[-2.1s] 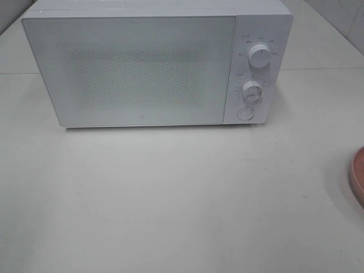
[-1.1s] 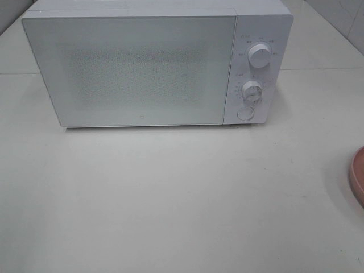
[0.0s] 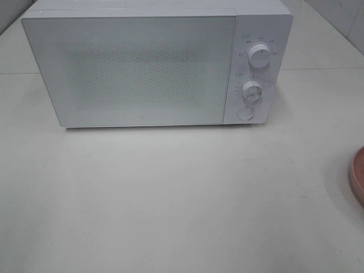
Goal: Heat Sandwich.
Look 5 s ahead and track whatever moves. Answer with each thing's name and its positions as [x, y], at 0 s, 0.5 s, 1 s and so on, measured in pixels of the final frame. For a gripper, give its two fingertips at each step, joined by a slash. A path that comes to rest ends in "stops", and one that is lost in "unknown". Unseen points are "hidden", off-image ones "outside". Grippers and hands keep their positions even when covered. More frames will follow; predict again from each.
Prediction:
black robot gripper: outside outside [329, 69]/[331, 69] [317, 69]/[321, 68] [296, 87]/[300, 85] [269, 118]/[274, 117] [268, 123]/[273, 122] [265, 120]/[270, 118] [254, 115]/[259, 114] [268, 106]/[271, 103] [271, 124]/[272, 121]

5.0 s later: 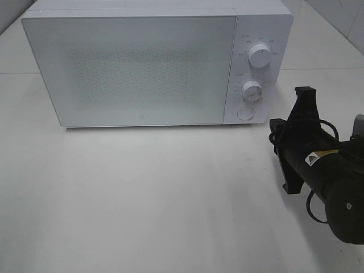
white microwave door: [135, 72] [135, 72] [135, 72] [135, 72] [135, 72] [131, 83] [106, 111] [86, 127] [82, 130] stops
black robot gripper: [271, 124]/[272, 121] [258, 121]/[259, 118] [246, 119]/[246, 115] [242, 116]/[242, 112] [242, 116]/[242, 112] [241, 115]/[241, 111] [241, 115]/[241, 111] [241, 115]/[241, 111] [245, 117]/[245, 114] [251, 121]/[251, 117] [258, 133]/[257, 129]

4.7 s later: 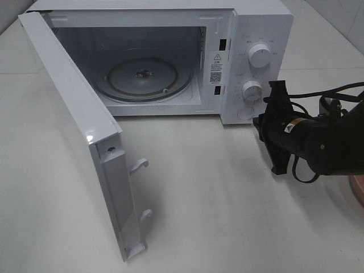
black robot gripper: [254, 122]/[254, 119] [260, 140]/[258, 136] [267, 157]/[265, 155] [304, 199]/[286, 198] [325, 191]/[350, 177] [329, 191]/[354, 177] [333, 192]/[359, 177] [335, 195]/[362, 179] [329, 202]/[359, 186] [342, 202]/[361, 191] [358, 200]/[363, 195]

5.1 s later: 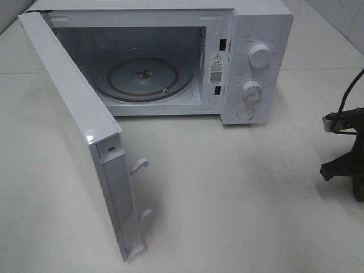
pink plate: hidden hidden hidden hidden hidden hidden hidden hidden [325, 153] [303, 158] [276, 153]
white bread sandwich: hidden hidden hidden hidden hidden hidden hidden hidden [329, 140] [307, 145] [279, 142]
black robot gripper: [358, 200]/[363, 195] [363, 197]/[363, 193] [363, 193]/[363, 191] [363, 187]/[363, 184] [363, 181]/[363, 176] [363, 175]/[363, 169] [351, 175]/[353, 168] [339, 174]/[341, 166] [326, 174]/[329, 164] [313, 171]/[316, 161] [298, 162]/[304, 141]

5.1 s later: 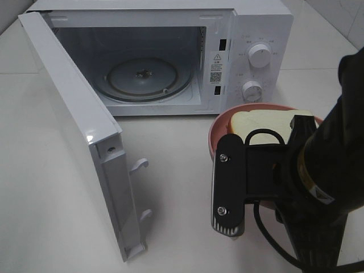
pink plate: [271, 152] [255, 138] [233, 126] [217, 121] [204, 129] [191, 124] [170, 111] [153, 102] [140, 94] [135, 84] [136, 78]
white bread sandwich: [274, 141] [257, 126] [230, 115] [215, 112] [204, 120] [191, 115] [171, 103] [154, 93] [142, 86] [137, 76] [137, 70]
black robot gripper: [295, 159]/[301, 136] [281, 142]/[283, 117] [263, 128]/[260, 102] [253, 119]/[249, 95] [246, 121]/[241, 99] [230, 115]/[224, 94] [207, 103]/[201, 81] [189, 94]/[183, 73] [174, 87]/[167, 66] [163, 77]/[158, 58] [159, 74]/[154, 57]

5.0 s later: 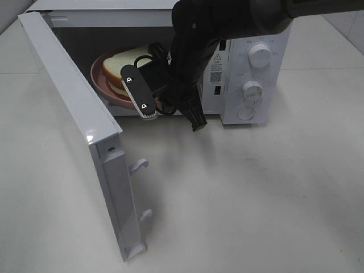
pink plate: [136, 78] [139, 70] [138, 66] [140, 69] [142, 74] stops
white bread sandwich: [137, 70] [138, 62] [136, 58] [138, 62] [141, 67] stops
black robot gripper: [159, 74]/[154, 57] [155, 73]/[152, 58] [151, 71]/[148, 58] [153, 73]/[150, 61] [156, 78]/[154, 60] [158, 86]/[158, 55] [161, 89]/[161, 54] [165, 94]/[166, 53] [179, 107]/[180, 49] [197, 120]/[200, 48] [213, 135]/[221, 50]

